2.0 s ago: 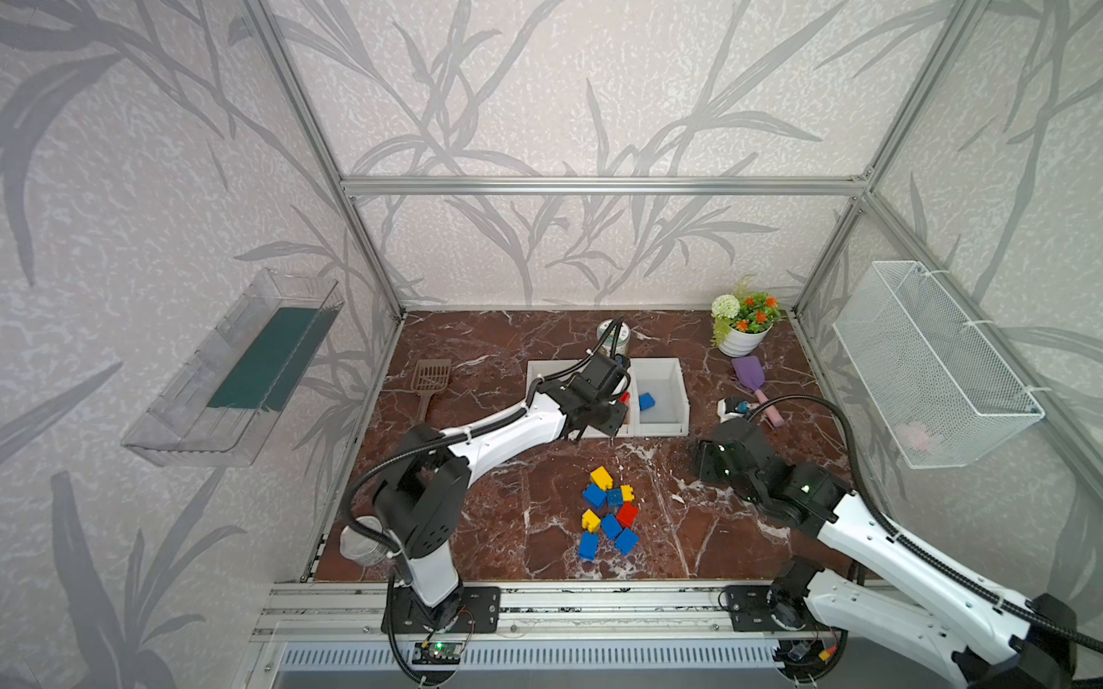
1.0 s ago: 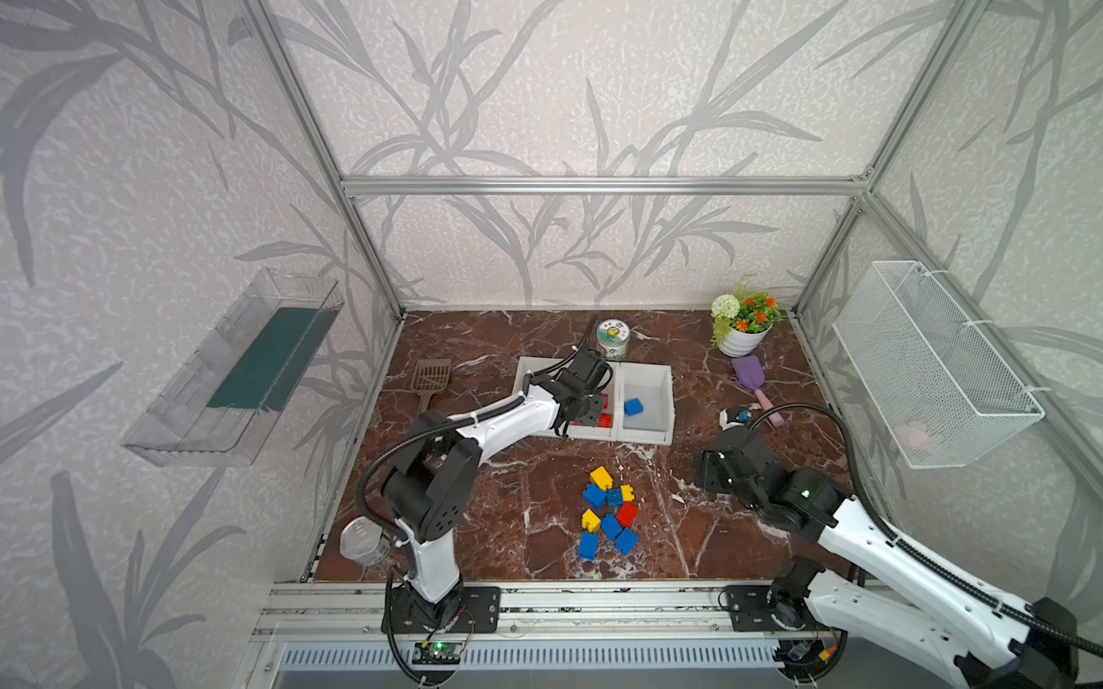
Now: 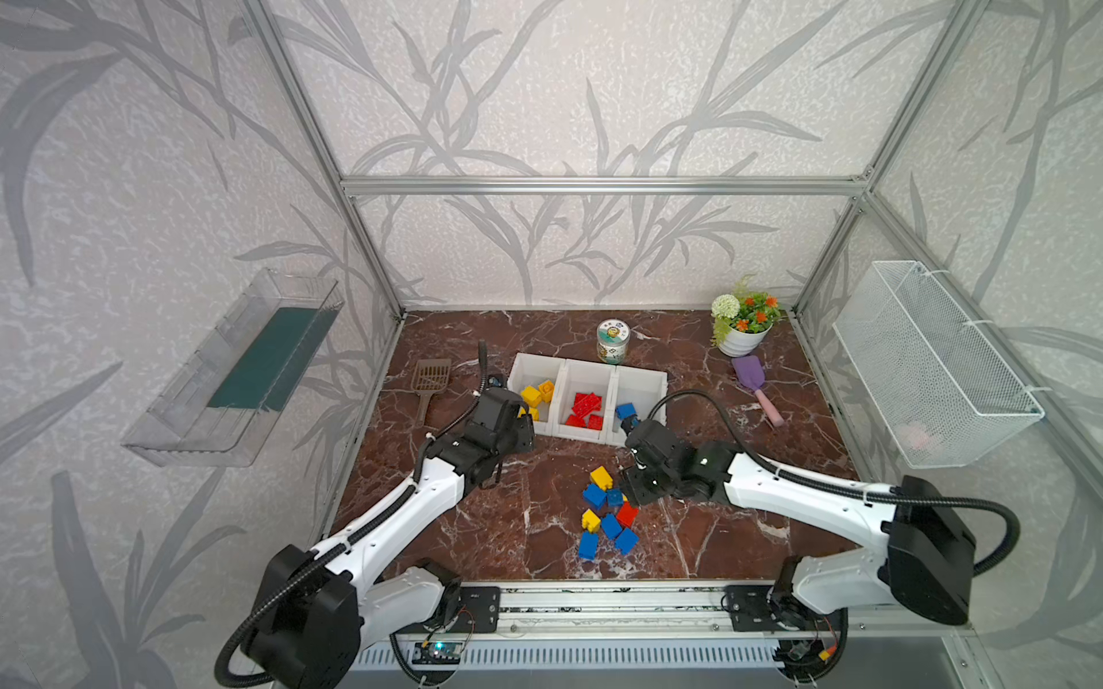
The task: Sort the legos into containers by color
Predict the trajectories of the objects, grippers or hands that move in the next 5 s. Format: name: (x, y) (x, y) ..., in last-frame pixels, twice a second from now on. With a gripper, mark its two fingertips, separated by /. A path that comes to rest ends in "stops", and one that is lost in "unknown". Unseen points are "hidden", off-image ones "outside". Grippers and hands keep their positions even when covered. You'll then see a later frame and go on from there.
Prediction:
yellow lego brick: (591, 520) (591, 520) hidden hidden hidden hidden (529, 403) stops
left gripper: (533, 425)/(529, 450) (515, 444)/(515, 467) (514, 450)/(514, 472) (513, 451)/(513, 473) (511, 456)/(512, 480) (508, 460)/(510, 482) (511, 460)/(512, 482) (514, 460)/(514, 483) (531, 465)/(528, 490) (578, 478)/(571, 502) (609, 478)/(601, 500)
right gripper: (634, 503)/(624, 481) (597, 530)/(585, 509) (592, 531)/(582, 512) (584, 510)/(575, 494) (549, 429)/(538, 413) (531, 413)/(521, 400) (540, 412)/(527, 394) (582, 439)/(568, 419) (632, 480)/(620, 458) (673, 490)/(666, 465) (689, 485)/(686, 459)

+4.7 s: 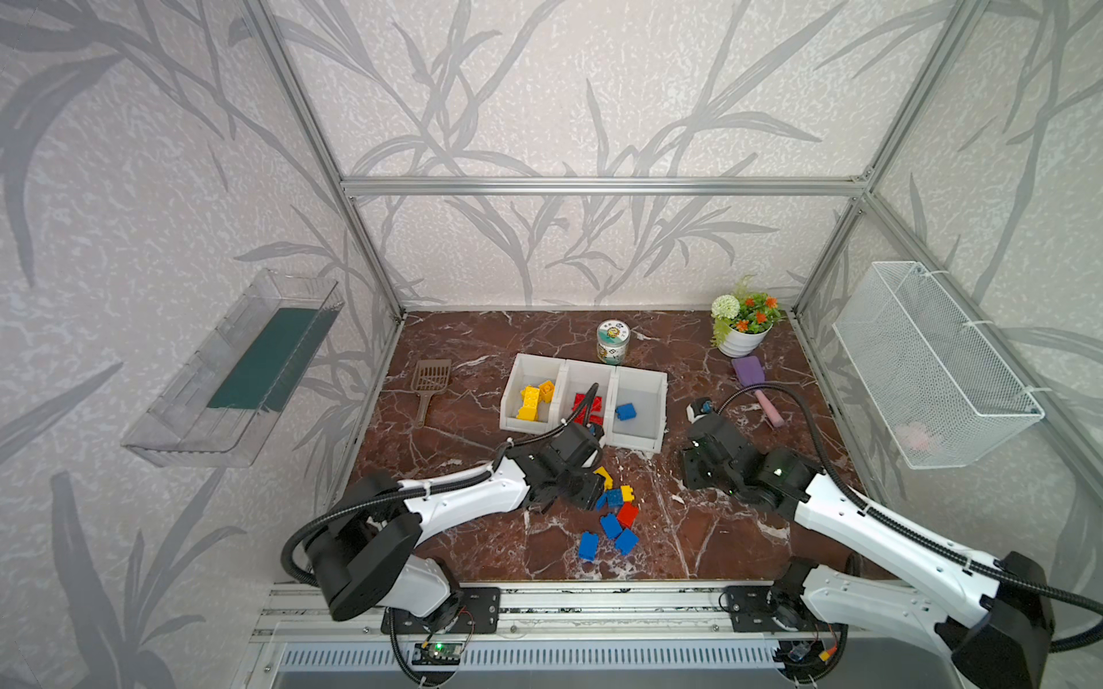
blue lego brick: (595, 496) hidden hidden hidden (645, 415) (646, 415) (646, 415) (646, 415) (646, 415) hidden hidden
left gripper: (603, 484)/(595, 506) (613, 475)/(605, 495) (623, 465)/(615, 483) (641, 418)/(632, 436) (653, 389)/(645, 411) (627, 388)/(620, 410) (580, 408)/(575, 432) (555, 426)/(552, 450) (543, 437)/(541, 461) (538, 439)/(536, 463) (535, 441)/(533, 466)
right gripper: (686, 484)/(683, 458) (690, 485)/(688, 460) (695, 487)/(694, 461) (700, 491)/(699, 464) (703, 494)/(701, 466) (697, 494)/(695, 468) (669, 500)/(662, 475) (626, 497)/(613, 476) (607, 489)/(594, 470) stops

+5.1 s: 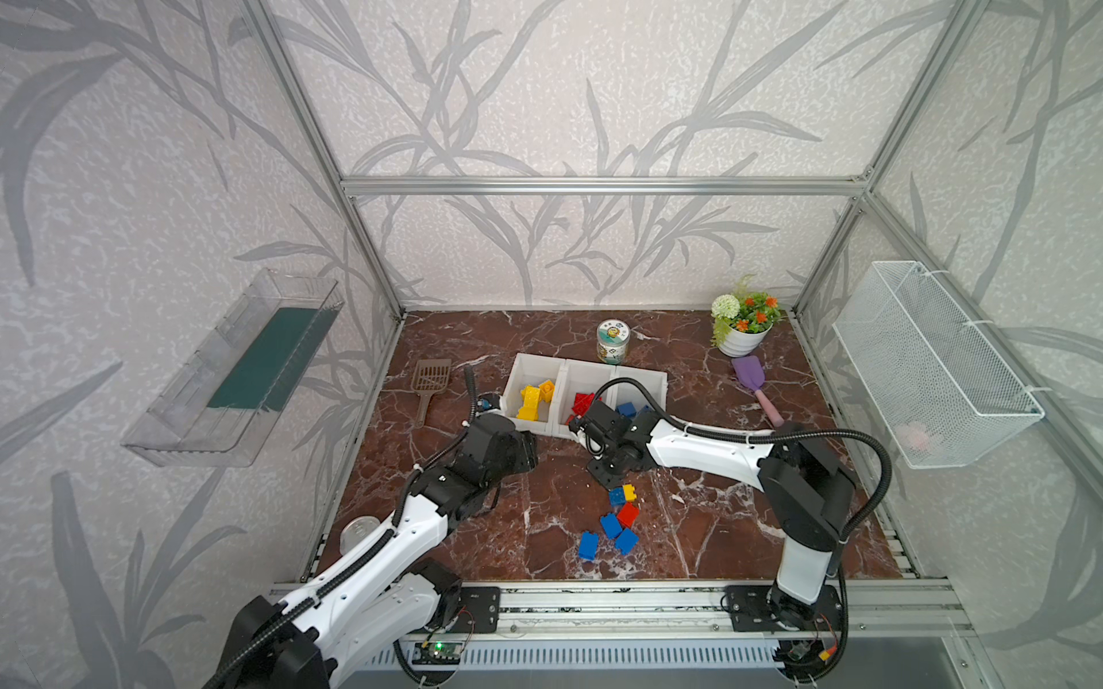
left gripper: (534, 441)/(533, 467) (528, 450)/(526, 474) (523, 460)/(522, 484) (525, 462)/(524, 487) (527, 463)/(525, 489) (559, 466)/(554, 492) (600, 476)/(592, 500) (624, 485)/(614, 507) stops
right gripper: (605, 484)/(595, 469) (590, 471)/(580, 456) (551, 426)/(541, 410) (551, 419)/(538, 402) (550, 413)/(536, 394) (633, 451)/(624, 428) (690, 484)/(686, 458) (701, 498)/(700, 471) stops

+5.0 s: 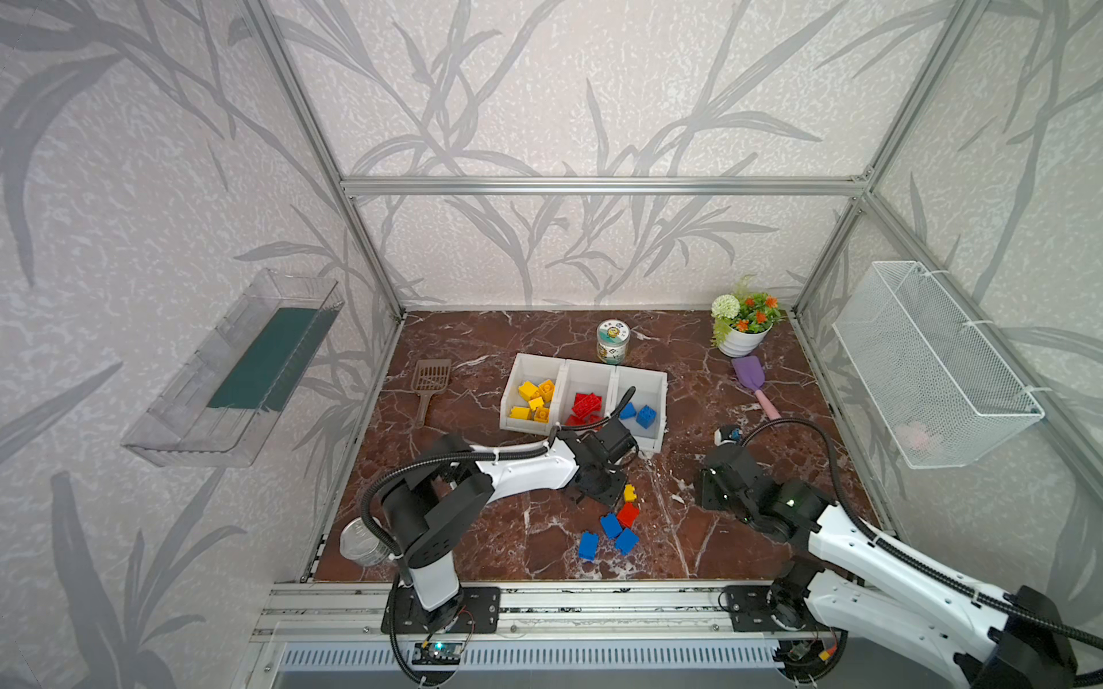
small yellow lego brick: (629, 493) (632, 493) (632, 493) (632, 493) (632, 493) (632, 493) (632, 493) hidden hidden hidden (526, 389)
left gripper: (624, 486)/(614, 506) (624, 487)/(614, 505) (624, 486)/(614, 501) (629, 473)/(618, 488) (650, 415)/(640, 431) (608, 428)/(600, 446) (562, 445)/(556, 467) (536, 454)/(533, 477) (530, 458)/(526, 480) (519, 469)/(517, 491) (516, 475)/(515, 497)
right gripper: (698, 503)/(698, 477) (698, 504)/(698, 478) (698, 505)/(698, 479) (700, 505)/(700, 479) (703, 506)/(703, 480) (679, 502)/(675, 478) (653, 498)/(646, 475) (632, 500)/(623, 482) (605, 480)/(597, 465) (546, 416)/(538, 402) (542, 408)/(531, 391)

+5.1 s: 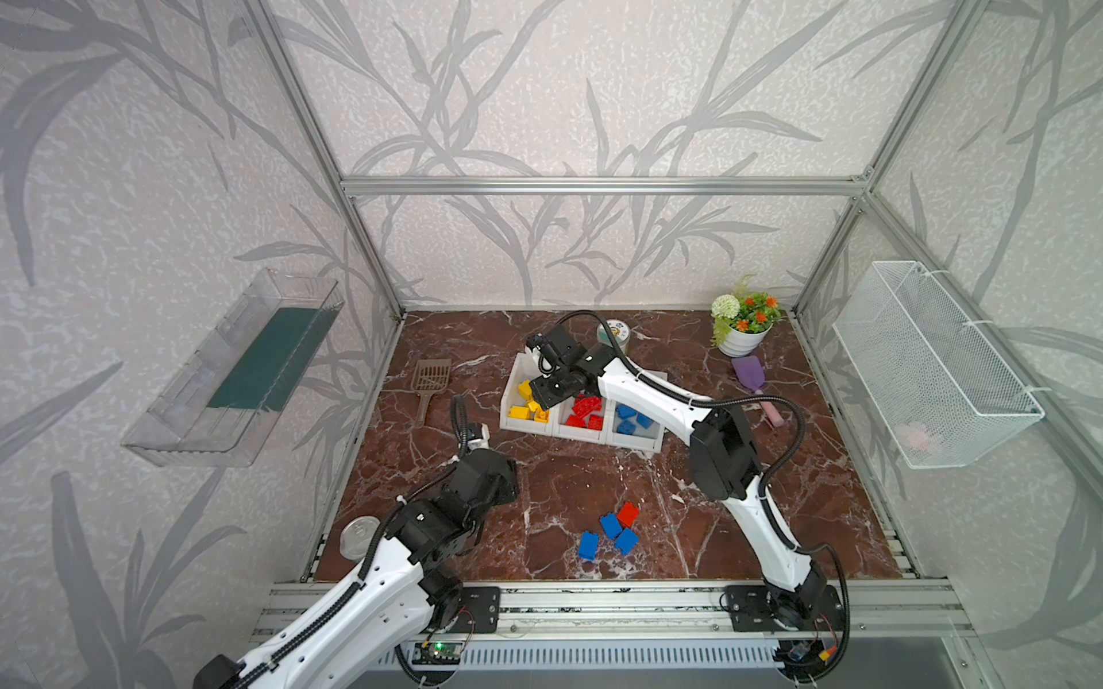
blue lego brick: (588, 546) (588, 546) (588, 546) (588, 546) hidden hidden hidden (622, 422) stops
left gripper: (515, 475)/(515, 498) (532, 479)/(529, 503) (579, 505)/(570, 529) (607, 534)/(593, 556) (601, 541)/(589, 560) (616, 503)/(605, 520) (634, 450)/(624, 468) (649, 404)/(638, 424) (606, 411)/(598, 433) (568, 432)/(563, 454) (555, 441)/(550, 465)
right gripper: (543, 408)/(531, 391) (601, 429)/(590, 408) (674, 486)/(667, 462) (683, 494)/(681, 469) (688, 501)/(686, 475) (693, 501)/(693, 475) (696, 501)/(696, 475) (696, 501)/(696, 475) (688, 507)/(684, 481) (651, 525)/(641, 502) (635, 530)/(623, 511)

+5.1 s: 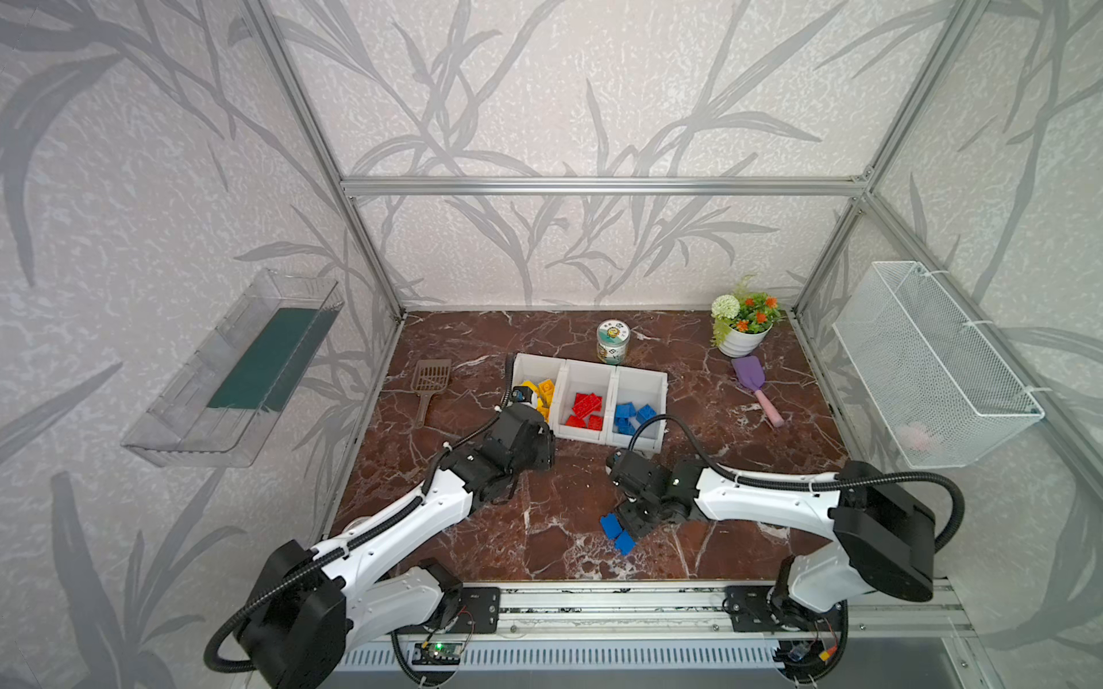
left gripper: (553, 443)/(548, 467) (551, 444)/(546, 468) (550, 444)/(545, 469) (545, 448)/(541, 472) (536, 456)/(533, 480) (534, 460)/(531, 484) stops
right gripper: (632, 531)/(620, 512) (628, 526)/(617, 509) (624, 522)/(614, 506) (607, 479)/(596, 463) (595, 449)/(583, 431) (596, 490)/(582, 471) (595, 525)/(582, 504) (593, 522)/(582, 503) (587, 481)/(577, 466) (576, 422)/(565, 406) (574, 417)/(562, 400)

